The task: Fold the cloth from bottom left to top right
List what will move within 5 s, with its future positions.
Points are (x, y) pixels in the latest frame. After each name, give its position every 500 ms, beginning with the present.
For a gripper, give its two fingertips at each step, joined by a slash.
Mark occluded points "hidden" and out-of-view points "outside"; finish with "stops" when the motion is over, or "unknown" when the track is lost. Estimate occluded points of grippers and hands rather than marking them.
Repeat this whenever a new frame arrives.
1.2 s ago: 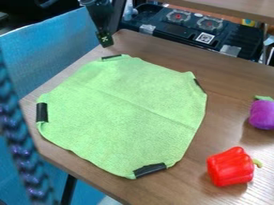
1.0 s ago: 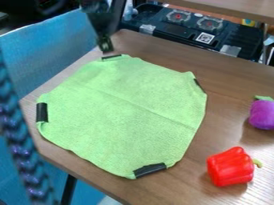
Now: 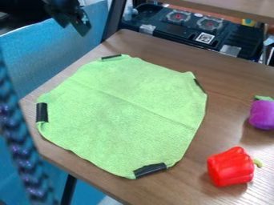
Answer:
green cloth with black taped corners: (122, 114) (122, 114) (122, 114) (122, 114) (122, 114) (122, 114) (124, 114) (134, 114) (146, 112) (151, 107) (158, 100)
black robot gripper: (64, 27)/(84, 36) (27, 59)/(57, 56) (9, 86)/(41, 81) (7, 102)/(39, 96) (16, 112)/(48, 106) (32, 120)/(58, 114) (42, 119)/(53, 117) (67, 97)/(73, 95) (106, 74)/(112, 72) (149, 72)/(154, 70) (175, 75)/(180, 74)

